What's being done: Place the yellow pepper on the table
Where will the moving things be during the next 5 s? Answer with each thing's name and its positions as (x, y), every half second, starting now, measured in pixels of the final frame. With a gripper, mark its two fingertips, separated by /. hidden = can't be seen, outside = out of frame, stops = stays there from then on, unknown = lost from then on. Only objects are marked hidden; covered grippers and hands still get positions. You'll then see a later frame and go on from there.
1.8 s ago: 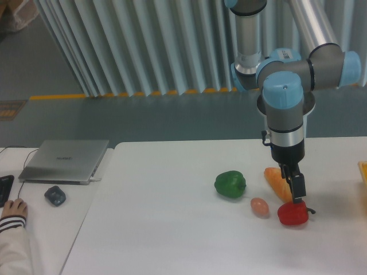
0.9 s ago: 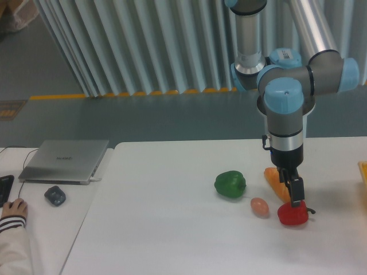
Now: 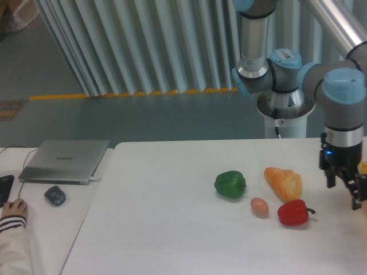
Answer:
gripper: (362, 208)/(337, 188) outside outside outside outside outside outside outside outside outside outside

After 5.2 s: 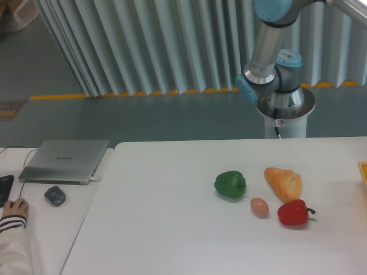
yellow bell pepper: hidden (353, 181) (330, 181) (294, 177) (273, 177) (280, 183) (285, 187) (280, 194) (266, 207) (258, 218) (261, 222)
gripper: outside outside (330, 191)/(320, 176) (295, 183)/(289, 168) (271, 184)/(266, 170) (279, 192)/(272, 178) (284, 192)/(277, 178) (284, 201)/(272, 188) (266, 218)/(254, 205) (262, 225)/(250, 212) (266, 229)/(253, 216)

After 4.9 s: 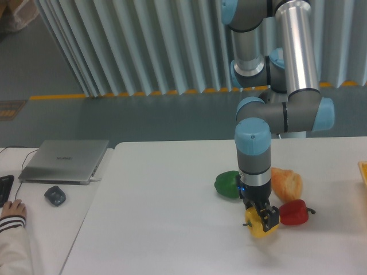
gripper: (266, 229)/(253, 217) (265, 231)/(251, 216) (269, 231)/(250, 210) (269, 230)/(249, 210) (280, 210)/(265, 188) (299, 198)/(285, 176) (324, 176)/(310, 153) (359, 150)/(347, 126) outside outside outside

